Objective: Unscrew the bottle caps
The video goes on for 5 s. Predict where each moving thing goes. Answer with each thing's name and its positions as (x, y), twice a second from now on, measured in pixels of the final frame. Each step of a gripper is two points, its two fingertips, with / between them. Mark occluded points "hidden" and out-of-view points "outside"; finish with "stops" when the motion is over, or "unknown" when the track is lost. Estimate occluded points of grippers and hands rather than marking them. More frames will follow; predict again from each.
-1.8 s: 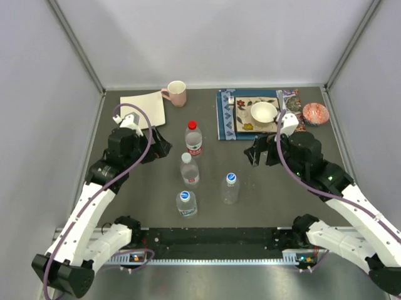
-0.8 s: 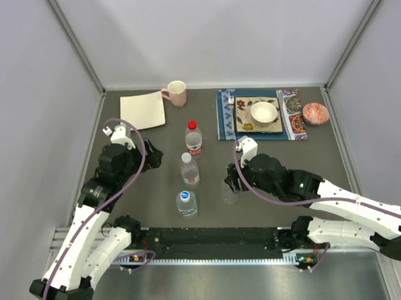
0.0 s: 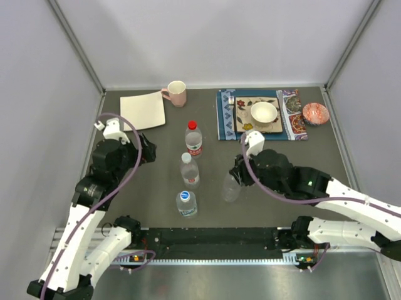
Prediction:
clear unlabeled plastic bottle: (232, 186) (237, 129) (220, 145) (208, 155) (208, 151) (209, 145) (211, 137) (213, 132) (214, 133) (216, 136) (220, 151)
blue and white bottle cap: hidden hidden hidden hidden hidden (235, 116) (234, 110) (234, 106) hidden hidden (250, 133)
robot's left gripper: (133, 150)/(154, 145) (156, 102)/(174, 107) (195, 117)/(203, 133) (214, 131)/(218, 153) (216, 139)/(219, 160) (216, 144)/(218, 158) (216, 134)/(224, 149) (211, 128)/(223, 142) (212, 129)/(224, 143) (213, 132)/(224, 145) (228, 149)/(232, 166)
robot's right gripper: (231, 170)/(237, 166) (251, 109)/(258, 108) (235, 123)/(238, 122) (228, 123)/(231, 121) (228, 121)/(230, 118) (229, 125)/(235, 119) (239, 111)/(249, 106) (237, 105)/(243, 104) (233, 105)/(240, 104) (233, 106)/(235, 106) (238, 122)/(240, 119)

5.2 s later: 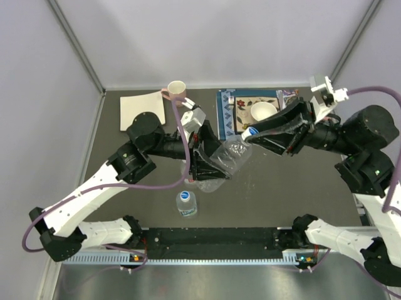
clear unlabeled plastic bottle: (224, 163) (224, 174) (224, 157) (227, 137) (229, 130) (227, 127) (227, 129) (227, 132) (226, 148) (225, 168) (225, 178)
blue and white bottle cap: (250, 133) (254, 154) (249, 135) (247, 111) (246, 106) (242, 103) hidden hidden hidden (253, 156) (254, 161)
robot's left gripper: (235, 160)/(232, 176) (234, 180)/(223, 193) (233, 155)/(228, 173) (225, 132)/(235, 147) (217, 127)/(233, 139) (216, 126)/(232, 137) (217, 128)/(233, 138) (218, 129)/(233, 140) (226, 139)/(232, 154) (235, 169)/(227, 184) (235, 181)/(223, 193)
robot's right gripper: (244, 135)/(244, 129) (251, 165)/(249, 157) (246, 161)/(245, 130) (266, 121)/(274, 102) (246, 105)/(261, 104) (241, 104)/(255, 104) (238, 101)/(246, 100) (239, 103)/(242, 103) (236, 113)/(238, 110) (246, 151)/(245, 143) (248, 168)/(245, 159)

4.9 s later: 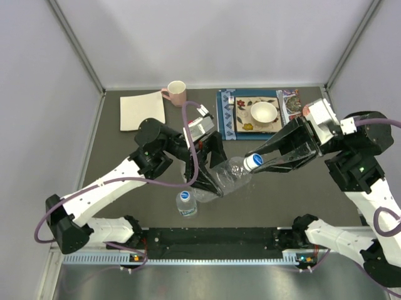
clear unlabeled plastic bottle: (225, 179) (226, 175) (227, 171) (229, 166) (234, 153) (231, 136) (229, 133) (228, 133) (227, 136) (220, 157) (220, 173)
blue and white bottle cap: (254, 162) (255, 156) (256, 151) (256, 144) (257, 127) (247, 110) hidden hidden hidden (245, 134) (248, 152)
robot's left gripper: (235, 179)/(223, 192) (235, 181)/(223, 193) (236, 175)/(227, 189) (238, 167)/(232, 181) (239, 147)/(243, 164) (226, 132)/(239, 145) (222, 131)/(236, 143) (221, 131)/(236, 143) (224, 132)/(237, 146) (228, 154)/(228, 171) (231, 173)/(223, 189)
robot's right gripper: (248, 166)/(245, 157) (250, 169)/(247, 160) (248, 166)/(244, 150) (243, 152)/(242, 125) (247, 104)/(260, 97) (245, 100)/(259, 99) (238, 100)/(250, 100) (239, 104)/(244, 104) (239, 106)/(243, 105) (239, 130)/(239, 124) (246, 156)/(243, 149)

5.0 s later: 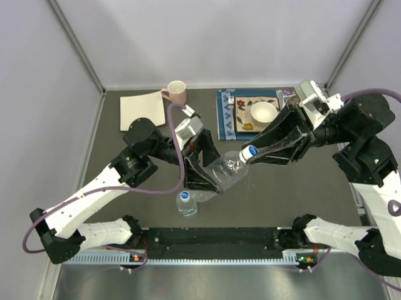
clear unlabeled plastic bottle: (221, 174) (222, 176) (222, 174) (224, 169) (226, 158) (227, 145) (228, 133) (229, 129) (227, 135) (231, 160) (232, 178)
blue and white bottle cap: (249, 153) (250, 157) (251, 157) (252, 150) hidden hidden hidden hidden (247, 104) (257, 133) (260, 158)
robot's left gripper: (231, 174)/(223, 189) (232, 175)/(222, 191) (233, 174)/(224, 189) (233, 168)/(226, 184) (234, 150)/(236, 166) (223, 131)/(237, 144) (221, 129)/(236, 140) (219, 128)/(234, 139) (226, 129)/(239, 143) (241, 157)/(239, 176) (242, 178)/(230, 193)
robot's right gripper: (246, 157)/(243, 149) (249, 163)/(245, 154) (249, 163)/(244, 152) (248, 162)/(241, 137) (245, 109)/(254, 96) (242, 99)/(256, 99) (236, 100)/(249, 101) (239, 104)/(243, 104) (241, 106)/(245, 105) (251, 137)/(251, 130) (255, 166)/(251, 156)

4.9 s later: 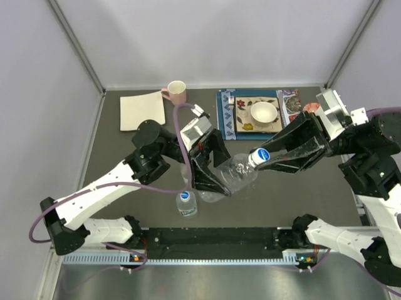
clear unlabeled plastic bottle: (232, 177) (233, 182) (236, 165) (210, 159) (200, 159) (198, 160) (199, 160) (203, 161) (207, 162) (211, 164) (212, 164)
blue and white bottle cap: (260, 156) (263, 167) (281, 137) hidden hidden hidden hidden hidden (249, 178) stops
robot's left gripper: (242, 176)/(231, 192) (243, 182)/(230, 196) (245, 164)/(239, 179) (217, 157)/(218, 174) (203, 157)/(206, 174) (203, 157)/(206, 173) (204, 159)/(208, 175) (205, 160)/(209, 175) (210, 159)/(214, 174) (216, 160)/(220, 174) (218, 159)/(222, 173)
robot's right gripper: (255, 163)/(251, 154) (259, 175)/(254, 166) (271, 138)/(271, 129) (262, 145)/(268, 145) (251, 170)/(257, 170) (248, 173)/(253, 174) (247, 174)/(253, 174) (243, 174)/(255, 175) (246, 122)/(265, 123) (228, 134)/(239, 128) (225, 139)/(231, 134)

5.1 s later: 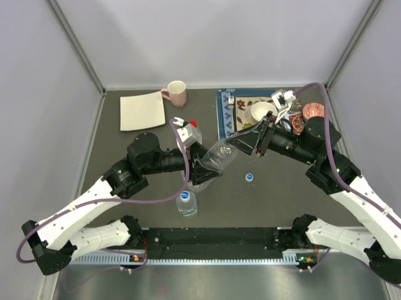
clear unlabeled plastic bottle: (212, 164) (230, 148) (252, 132) (259, 139) (265, 145) (268, 148) (268, 148) (268, 148) hidden hidden (268, 148)
robot's left gripper: (218, 159)/(223, 173) (215, 149)/(224, 170) (160, 131)/(180, 147) (138, 146)/(160, 157) (136, 149)/(158, 160) (145, 149)/(166, 160) (149, 149)/(170, 160) (150, 149)/(171, 160) (151, 149)/(172, 160) (142, 150)/(165, 153) (140, 155)/(163, 156)
robot's right gripper: (226, 139)/(231, 135) (230, 140)/(233, 137) (273, 110)/(281, 110) (273, 131)/(280, 132) (278, 128)/(285, 129) (275, 127)/(283, 129) (271, 130)/(284, 133) (267, 134)/(285, 137) (266, 130)/(286, 133) (224, 142)/(242, 137) (193, 121)/(211, 115)

